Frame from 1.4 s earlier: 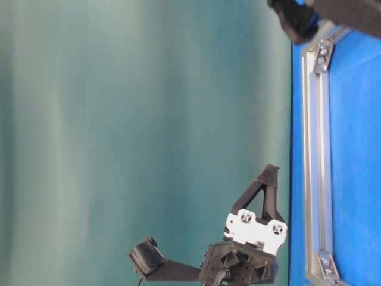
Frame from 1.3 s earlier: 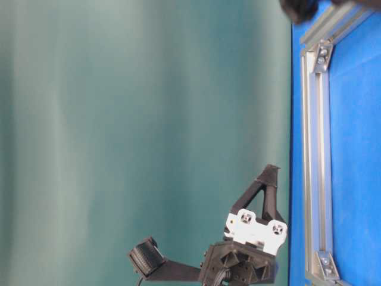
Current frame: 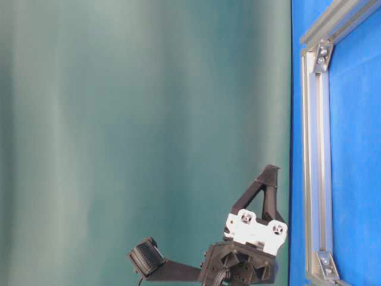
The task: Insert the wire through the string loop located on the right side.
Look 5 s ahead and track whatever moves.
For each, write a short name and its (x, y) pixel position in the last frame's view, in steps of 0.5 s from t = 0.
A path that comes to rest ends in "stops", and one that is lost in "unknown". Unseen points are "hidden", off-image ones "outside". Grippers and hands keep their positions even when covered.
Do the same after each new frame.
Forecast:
robot's left gripper: (262, 182) (262, 182) (262, 182) (262, 182) (262, 182) (262, 182) (262, 182) (262, 182) (262, 182) (287, 180) (339, 202)

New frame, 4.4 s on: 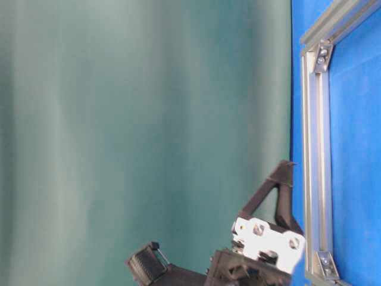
robot's left gripper: (277, 180) (327, 195) (345, 203) (315, 63) (304, 32) (309, 34) (367, 30) (367, 30) (371, 31) (374, 33) (378, 35)

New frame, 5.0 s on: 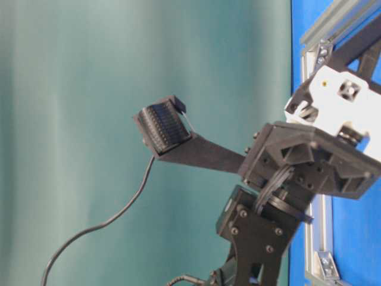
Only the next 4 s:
black wire: hidden hidden hidden hidden hidden hidden (370, 166) (370, 200) hidden
robot's left gripper: (378, 35) outside outside outside outside (357, 133) outside outside outside

